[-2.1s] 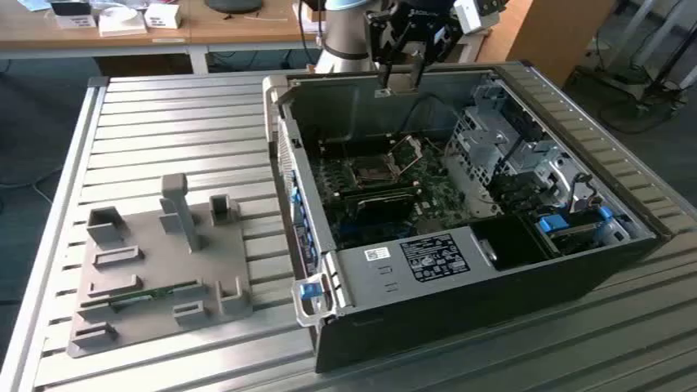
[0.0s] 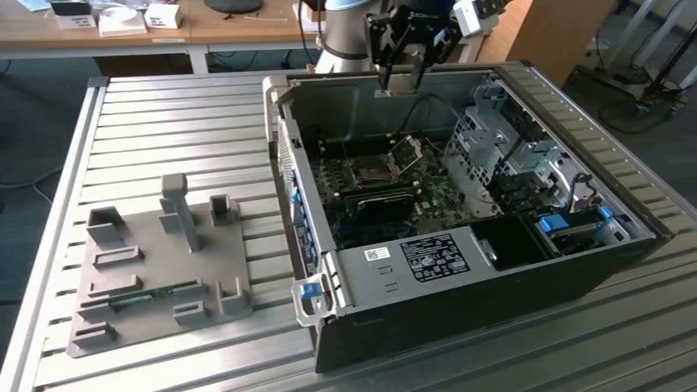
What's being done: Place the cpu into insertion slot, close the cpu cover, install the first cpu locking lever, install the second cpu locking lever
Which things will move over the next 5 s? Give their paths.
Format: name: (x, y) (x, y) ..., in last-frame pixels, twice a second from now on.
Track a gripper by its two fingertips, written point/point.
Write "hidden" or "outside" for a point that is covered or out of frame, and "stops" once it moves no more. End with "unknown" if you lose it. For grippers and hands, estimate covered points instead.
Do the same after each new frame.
square silver CPU: (401, 84) (401, 84) (401, 85) (400, 87) (400, 89) (400, 93) (399, 96) stops
gripper: (411, 87)/(385, 89) (411, 87)/(385, 89) (411, 88)/(385, 89) (411, 89)/(385, 91) (411, 91)/(384, 92) (410, 93)/(384, 95) (410, 97)/(384, 99) stops

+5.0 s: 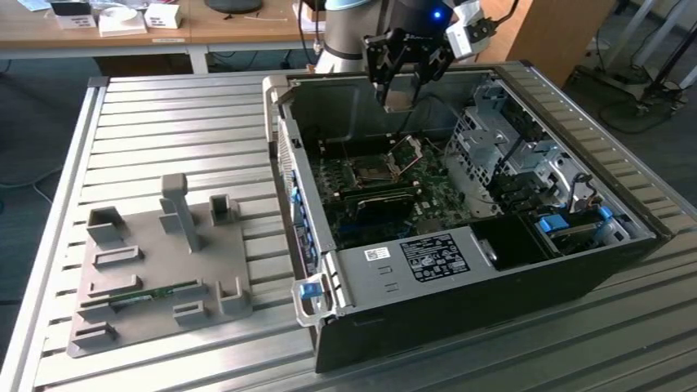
square silver CPU: (397, 101) (397, 103) (397, 103) (397, 104) (397, 105) (397, 107) (396, 108) (396, 108) (396, 109) (396, 113) (395, 115)

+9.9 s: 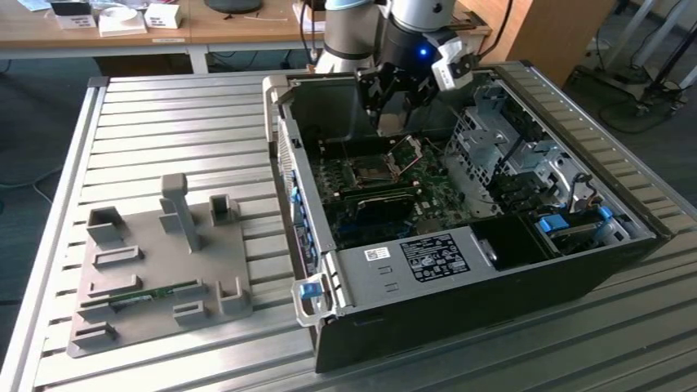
square silver CPU: (390, 125) (389, 128) (388, 131) (388, 134) (387, 134) (386, 137) (384, 139) (384, 142) stops
gripper: (401, 123)/(377, 126) (400, 127)/(376, 130) (399, 131)/(375, 134) (399, 132)/(375, 135) (399, 132)/(375, 135) (398, 134)/(374, 137) (396, 137)/(373, 140) (396, 138)/(372, 141) (395, 142)/(371, 145) stops

